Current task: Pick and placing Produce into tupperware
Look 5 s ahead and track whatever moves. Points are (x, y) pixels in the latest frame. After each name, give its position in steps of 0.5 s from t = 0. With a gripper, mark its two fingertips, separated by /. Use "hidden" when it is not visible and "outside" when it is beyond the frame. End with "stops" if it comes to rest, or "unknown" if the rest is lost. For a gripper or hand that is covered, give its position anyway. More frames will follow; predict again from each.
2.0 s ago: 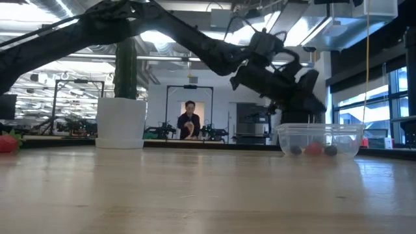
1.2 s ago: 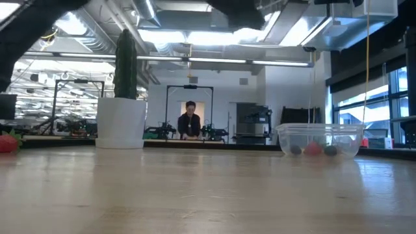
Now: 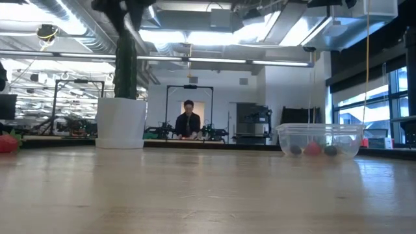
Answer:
robot's left gripper: (124, 38)/(137, 32) (55, 82)/(69, 87) (16, 102)/(34, 109) (5, 114)/(24, 122) (4, 114)/(22, 122) (33, 113)/(34, 116) (11, 126)/outside (4, 137)/outside (1, 145)/outside outside outside
robot's right gripper: outside/(307, 7) outside/(304, 9) (297, 0)/(304, 10) outside/(304, 10) outside/(304, 10) outside/(303, 8) outside/(301, 9) (292, 1)/(298, 12) stops

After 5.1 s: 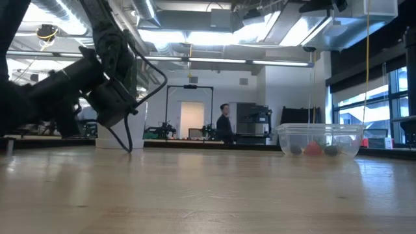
red strawberry: hidden (62, 116) (215, 74) (287, 84) (304, 130) (312, 148) stops
robot's left gripper: outside (59, 120)/(57, 111) (261, 57)/(263, 50) (301, 96)/(305, 92) (304, 119)/(311, 114) (306, 99)/(311, 92) (222, 58)/(223, 52) (146, 46)/(146, 34) (70, 85)/(59, 78) outside outside
robot's right gripper: (292, 2)/(298, 12) (292, 2)/(298, 12) (292, 1)/(298, 11) outside/(298, 10) (292, 1)/(298, 11) (292, 1)/(299, 12) (292, 1)/(299, 12) (292, 1)/(298, 12) (285, 8)/(292, 17) (273, 13)/(281, 22) (273, 11)/(281, 20)

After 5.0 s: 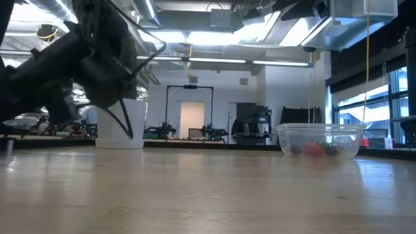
robot's right gripper: (273, 11)/(281, 20) (273, 11)/(281, 20) (273, 11)/(281, 20) (274, 12)/(281, 21) (274, 13)/(282, 22) (272, 10)/(280, 19) (272, 8)/(280, 17) (272, 8)/(280, 17) (274, 4)/(282, 14) outside/(285, 8) outside/(282, 3)

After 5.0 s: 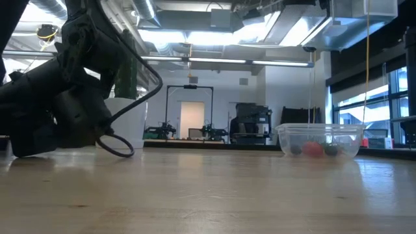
dark round berry: hidden hidden hidden hidden (23, 148) (56, 149) (86, 150) (94, 150) (100, 150) stops
robot's left gripper: outside outside outside outside (6, 159)/outside (43, 158)/(32, 158) (83, 160)/(78, 160) (90, 162)/(85, 162) (138, 162)/(133, 163) (205, 155)/(207, 156) (168, 122)/(166, 121)

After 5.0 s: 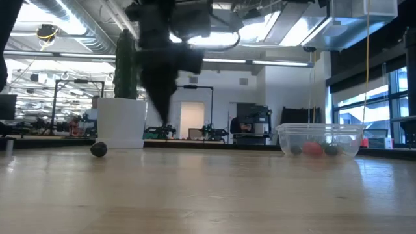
robot's left gripper: (168, 122)/(166, 121) (125, 143)/(121, 144) (115, 142)/(111, 143) (114, 142)/(109, 143) (112, 111)/(110, 108) (106, 111)/(113, 109) (103, 111)/(113, 109) (105, 111)/(115, 109) (106, 111)/(116, 109) (106, 111)/(116, 109) (115, 112)/(105, 109)

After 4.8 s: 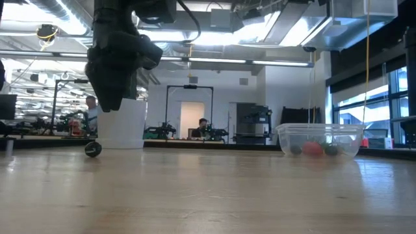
dark round berry: (93, 150) (93, 150) (93, 150) (93, 150) (88, 149) (83, 149) (126, 125) (220, 77) (276, 74) (300, 105) (307, 136)
robot's left gripper: (107, 112)/(115, 109) (106, 122)/(80, 119) (107, 143)/(75, 146) (105, 155)/(71, 158) (97, 158)/(70, 161) (90, 159)/(77, 160) (118, 145)/(106, 147) (244, 49)/(244, 47) (294, 76)/(298, 74) (311, 120)/(315, 120) (309, 121)/(316, 120)

